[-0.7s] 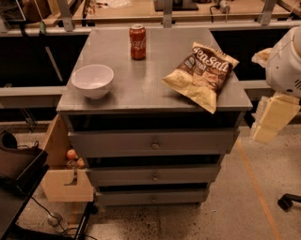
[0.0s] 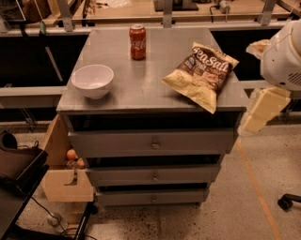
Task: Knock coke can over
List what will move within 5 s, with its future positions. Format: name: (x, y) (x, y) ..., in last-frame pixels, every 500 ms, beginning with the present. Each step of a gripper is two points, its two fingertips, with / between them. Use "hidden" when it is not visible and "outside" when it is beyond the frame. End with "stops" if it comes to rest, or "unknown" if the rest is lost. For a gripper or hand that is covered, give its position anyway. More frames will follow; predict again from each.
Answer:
robot gripper: (245, 134)/(242, 125) (217, 115)/(216, 106) (190, 96)/(190, 88) (170, 80)/(172, 74) (168, 72)/(170, 67) (161, 62)/(163, 57) (148, 53)/(151, 49) (138, 47)/(141, 42) (131, 42)/(135, 37) (127, 38)/(130, 34) (122, 39)/(126, 35)

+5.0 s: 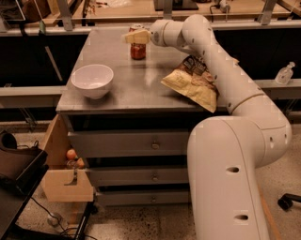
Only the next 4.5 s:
red coke can: (138, 42) (138, 41) (138, 40) (138, 39) (138, 37) (139, 38) (141, 38) (142, 42) (141, 51) (139, 56)
robot gripper: (122, 39)/(126, 35) (127, 36)/(131, 32) (127, 34)/(132, 30) (126, 33)/(131, 29) (126, 32)/(130, 29) (126, 35)/(130, 31) (126, 38)/(130, 33) (126, 45)/(129, 39) (127, 56)/(130, 49) (127, 64)/(130, 56)

